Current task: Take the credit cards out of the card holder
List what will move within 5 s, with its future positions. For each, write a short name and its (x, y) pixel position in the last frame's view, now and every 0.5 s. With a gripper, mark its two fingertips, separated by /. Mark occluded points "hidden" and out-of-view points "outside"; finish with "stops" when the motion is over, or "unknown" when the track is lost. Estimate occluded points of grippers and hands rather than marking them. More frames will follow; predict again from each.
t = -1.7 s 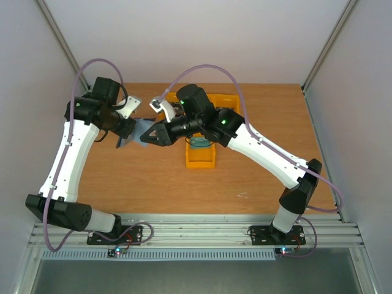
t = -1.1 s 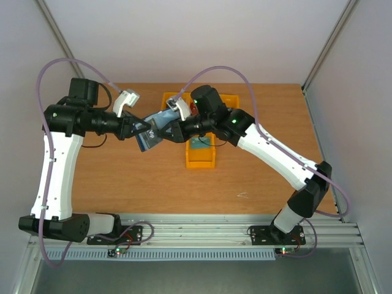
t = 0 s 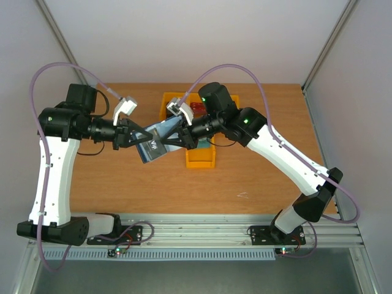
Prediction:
blue card holder: (159, 139) (159, 140) (160, 141) (161, 141) (163, 139) (165, 143) (167, 131) (165, 130) (148, 125) (161, 126) (163, 130)
black VIP card: (153, 145) (153, 145) (153, 146) (153, 146) (152, 144) (154, 148) (156, 135) (155, 131) (143, 126) (154, 127) (155, 132)
robot's left gripper: (152, 136)/(152, 137) (152, 135)/(152, 136) (152, 138)/(153, 139) (154, 136)/(154, 137) (152, 135)/(152, 136) (153, 140)/(153, 142) (151, 135)/(155, 144) (152, 139)/(152, 140) (137, 133)/(137, 133) (151, 135)/(152, 136) (153, 141)/(153, 141)
robot's right gripper: (161, 143)/(161, 142) (159, 145)/(159, 141) (158, 151)/(158, 144) (169, 147)/(170, 136) (177, 145)/(186, 120) (173, 147)/(173, 145) (176, 137)/(176, 136) (177, 135)/(177, 133) (181, 127)/(185, 118) (160, 130)/(161, 125) (165, 130)/(166, 125)

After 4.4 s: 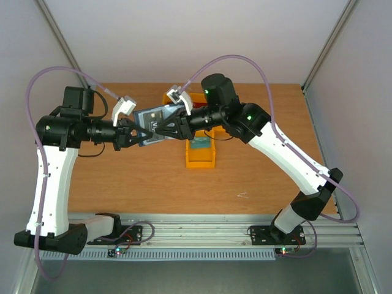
blue card holder: (160, 124) (163, 130) (163, 129) (166, 131) (172, 132) (173, 132) (173, 134) (171, 134) (170, 135) (169, 136) (167, 137)
black VIP card: (153, 126) (155, 132) (155, 132) (159, 134) (167, 135) (177, 133) (172, 135) (166, 137) stops
robot's left gripper: (151, 134)/(151, 135) (153, 140)/(153, 141) (153, 140)/(153, 140) (153, 136)/(154, 139) (153, 137)/(153, 138) (153, 137)/(153, 138) (155, 139)/(155, 139) (156, 138)/(156, 141) (156, 139)/(157, 140) stops
robot's right gripper: (157, 131)/(158, 126) (165, 130)/(166, 125) (163, 129)/(163, 129) (168, 132)/(168, 132) (174, 133)/(174, 133) (187, 130)/(187, 130) (180, 132)/(180, 132) (174, 133)/(174, 133) (174, 133)/(174, 133) (177, 133)/(177, 129) (177, 139)/(179, 131)

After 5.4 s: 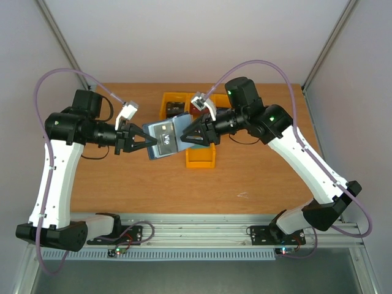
blue card holder: (169, 136) (169, 136) (168, 137) (169, 138) (171, 138) (172, 138) (171, 141) (164, 152) (156, 164) (153, 168) (153, 168)
black VIP card: (165, 138) (165, 138) (164, 138) (165, 139) (165, 140) (169, 140) (184, 135) (202, 130) (205, 134) (203, 133) (189, 120)
robot's left gripper: (156, 141)/(156, 141) (156, 141)/(156, 141) (156, 141)/(156, 141) (155, 142)/(155, 143) (155, 142)/(155, 143) (156, 141)/(156, 142) (156, 141)/(156, 142) (156, 155)/(156, 155) (145, 162)/(147, 162) (116, 151)/(135, 151) (115, 88)/(137, 115)
robot's right gripper: (183, 141)/(183, 132) (177, 140)/(177, 135) (173, 138)/(174, 134) (170, 140)/(170, 138) (173, 140)/(173, 140) (176, 140)/(176, 139) (186, 137)/(186, 137) (211, 131)/(211, 130) (210, 134)/(210, 133) (208, 133)/(208, 133) (196, 120)/(196, 120)

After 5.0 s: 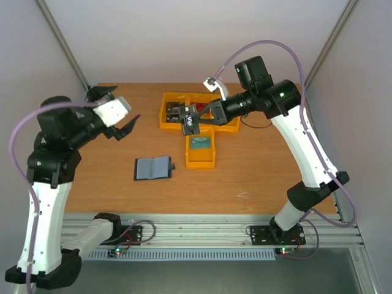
black VIP card: (189, 119) (178, 123) (169, 127) (171, 119) (174, 112) stops
robot's left gripper: (119, 87)/(139, 115) (167, 121)/(166, 129) (165, 127)/(165, 127) (160, 121)/(160, 121) (161, 114)/(161, 114) (167, 107)/(167, 107) (169, 99)/(169, 99) (174, 102)/(174, 102) (175, 103)/(175, 104) (174, 101)/(175, 109) (173, 96)/(175, 114)
robot's right gripper: (195, 120)/(195, 119) (185, 122)/(185, 122) (175, 126)/(176, 126) (207, 118)/(225, 108) (243, 114)/(267, 107) (252, 108)/(276, 103) (251, 104)/(273, 99) stops

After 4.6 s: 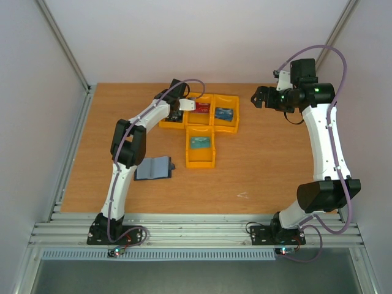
robot's left gripper: (174, 99)/(175, 111) (173, 96)/(175, 115) (170, 88)/(178, 108) (151, 89)/(165, 109) (123, 129)/(143, 139) (122, 160)/(139, 154) (125, 171)/(139, 160) (131, 168)/(143, 157) (138, 163)/(146, 155) (147, 157)/(152, 152) (146, 160)/(152, 156)
robot's right gripper: (251, 103)/(273, 100) (251, 103)/(272, 100) (249, 103)/(270, 100) (238, 110)/(257, 107) (191, 136)/(208, 126) (157, 155)/(172, 144) (157, 170)/(170, 161) (155, 175)/(168, 166) (155, 176)/(168, 168) (156, 174)/(168, 168) (157, 173)/(169, 168)

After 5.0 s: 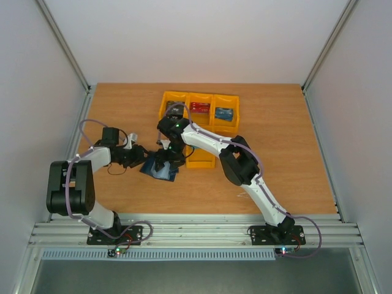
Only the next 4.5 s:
blue card holder: (159, 167) (160, 167) (162, 167) (163, 166) (163, 166) (164, 165) (162, 165) (153, 156) (151, 150) (143, 136)
robot's left gripper: (146, 159)/(152, 156) (146, 161)/(154, 156) (146, 162)/(156, 157) (148, 163)/(153, 160) (147, 162)/(156, 157) (148, 161)/(153, 158) (148, 160)/(156, 157) (149, 151)/(157, 147) (145, 146)/(145, 146) (137, 133)/(138, 133)
robot's right gripper: (157, 173)/(169, 168) (159, 168)/(168, 167) (161, 167)/(162, 166) (161, 166)/(162, 166) (161, 166)/(161, 166) (160, 165)/(160, 165) (158, 165)/(159, 165) (151, 155)/(151, 155) (152, 148)/(152, 148) (162, 139)/(170, 134)

